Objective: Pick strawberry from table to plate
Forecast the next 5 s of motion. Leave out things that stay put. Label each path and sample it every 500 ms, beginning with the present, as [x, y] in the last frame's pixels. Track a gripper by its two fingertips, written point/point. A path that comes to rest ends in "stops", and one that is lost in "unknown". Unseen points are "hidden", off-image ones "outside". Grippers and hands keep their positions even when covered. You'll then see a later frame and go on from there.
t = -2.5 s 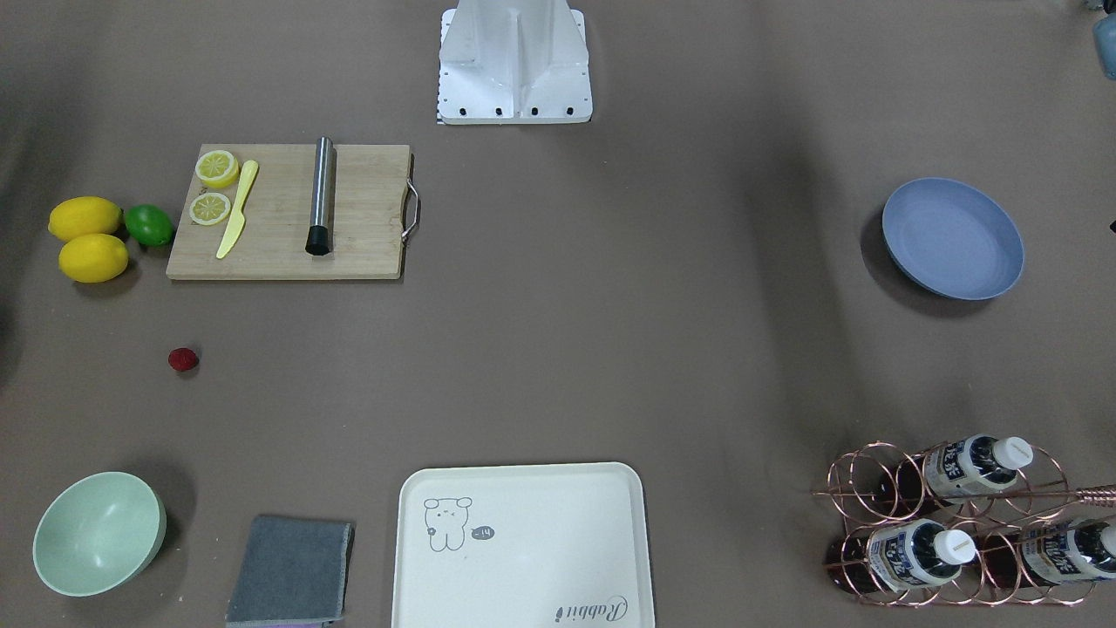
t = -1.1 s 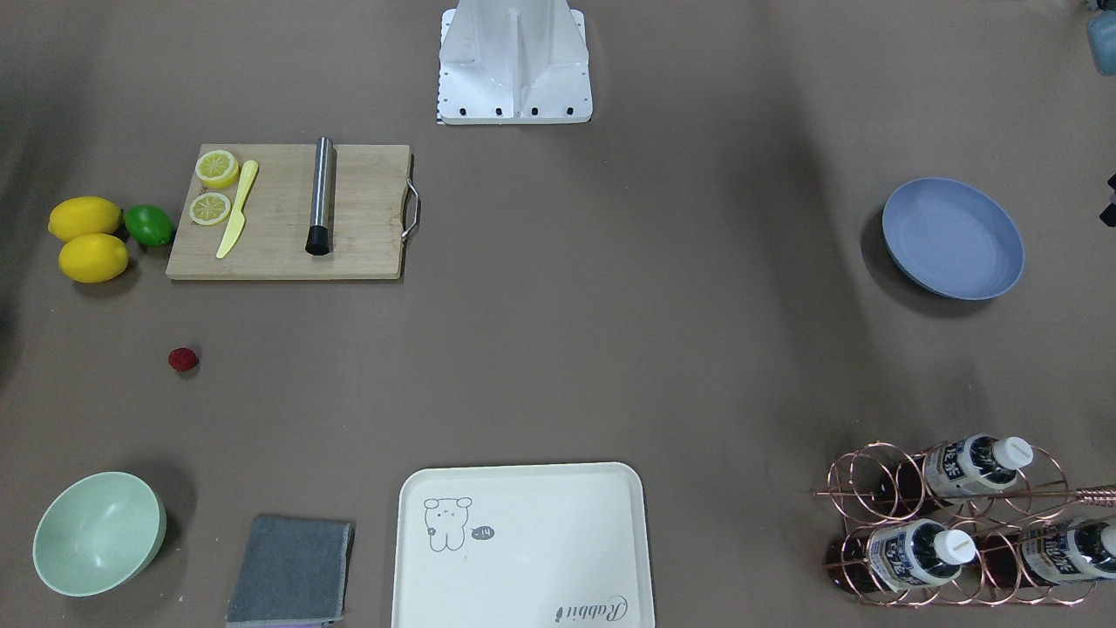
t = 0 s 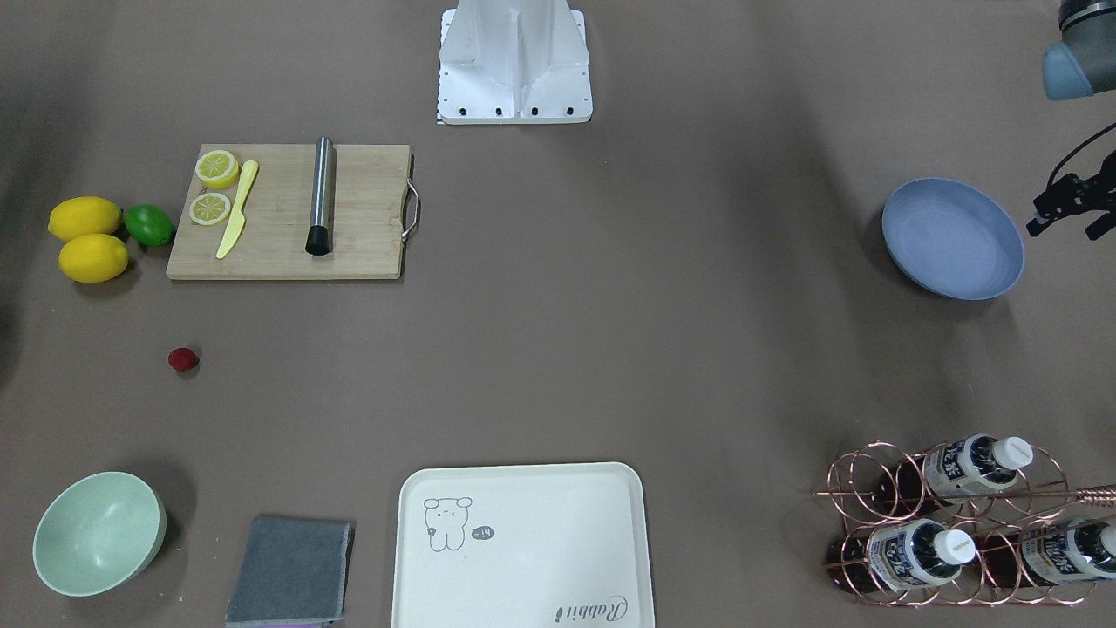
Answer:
blue plate: [952, 239] [952, 239] [952, 239] [952, 239] [935, 252] [907, 272] [812, 295] [672, 292] [533, 283] stops
robot's left gripper: [1088, 237]/[1033, 233] [1062, 246]/[1010, 240] [1052, 251]/[1004, 245] [1038, 254]/[997, 248] [1015, 260]/[1007, 259] [982, 271]/[980, 271] [862, 295]/[860, 295] [701, 296]/[699, 296] [610, 273]/[607, 273] [594, 269]/[591, 269] [601, 269]/[590, 268]
robot's right gripper: outside outside outside outside outside outside outside [123, 360]/[49, 368] [183, 352]/[114, 360] [208, 344]/[141, 353] [218, 349]/[154, 357]

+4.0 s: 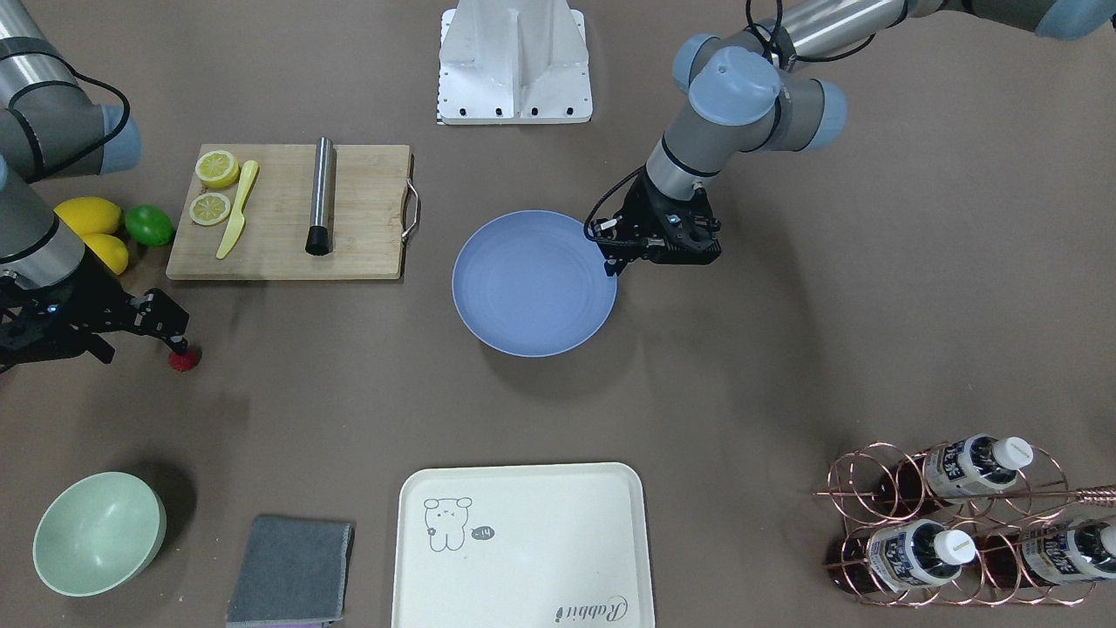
red strawberry: [183, 359] [183, 359] [183, 359] [183, 359] [289, 333] [398, 303] [471, 273] [513, 264] stops
robot's left gripper: [613, 274]/[611, 274] [593, 269]/[591, 269] [599, 269]/[592, 269] [610, 268]/[582, 268] [623, 267]/[584, 265] [736, 299]/[679, 296] [851, 315]/[791, 308] [872, 312]/[812, 305] [876, 308]/[816, 302] [928, 301]/[867, 294] [1034, 283]/[970, 275]
robot's right gripper: [180, 352]/[110, 360] [206, 345]/[139, 354] [217, 347]/[153, 356] [203, 360]/[175, 364] [248, 364]/[223, 369] [429, 297]/[406, 300] [517, 263]/[496, 264] [523, 269]/[503, 270] [532, 267]/[487, 272] [402, 272]/[333, 281] [96, 300]/[11, 318]

